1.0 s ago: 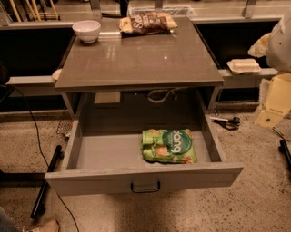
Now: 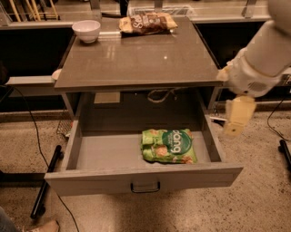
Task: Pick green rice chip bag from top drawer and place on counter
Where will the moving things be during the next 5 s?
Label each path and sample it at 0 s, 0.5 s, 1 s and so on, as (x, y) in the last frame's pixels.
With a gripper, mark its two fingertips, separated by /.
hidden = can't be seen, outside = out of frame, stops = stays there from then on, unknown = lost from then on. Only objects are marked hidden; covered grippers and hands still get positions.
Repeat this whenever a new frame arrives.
green rice chip bag: (168, 146) (168, 146) (168, 146) (168, 146) (168, 146) (168, 146) (168, 146) (168, 146) (168, 145) (170, 144) (175, 140)
robot gripper: (229, 135)/(217, 77) (211, 142)/(204, 91) (202, 145)/(195, 98) (188, 146)/(183, 101) (175, 148)/(172, 104) (165, 149)/(163, 109) (163, 152)/(162, 116) (161, 154)/(160, 122) (160, 151)/(159, 130) (161, 147)/(161, 131) (166, 140)/(165, 125)

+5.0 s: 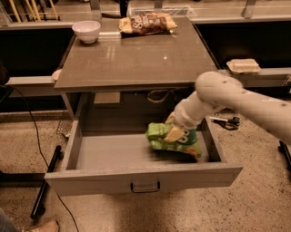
green rice chip bag: (175, 140) (187, 122) (191, 111) (183, 91) (175, 71) (170, 57) (169, 53) (166, 49) (164, 46) (162, 46) (158, 51)
robot gripper: (166, 140)/(165, 125) (179, 123)/(177, 107) (184, 113)/(182, 97) (177, 92)/(175, 76) (170, 72)/(168, 56) (166, 58)/(163, 42) (164, 55)/(162, 39) (161, 50)/(159, 35) (158, 47)/(157, 33) (156, 46)/(155, 30) (161, 53)/(163, 16)

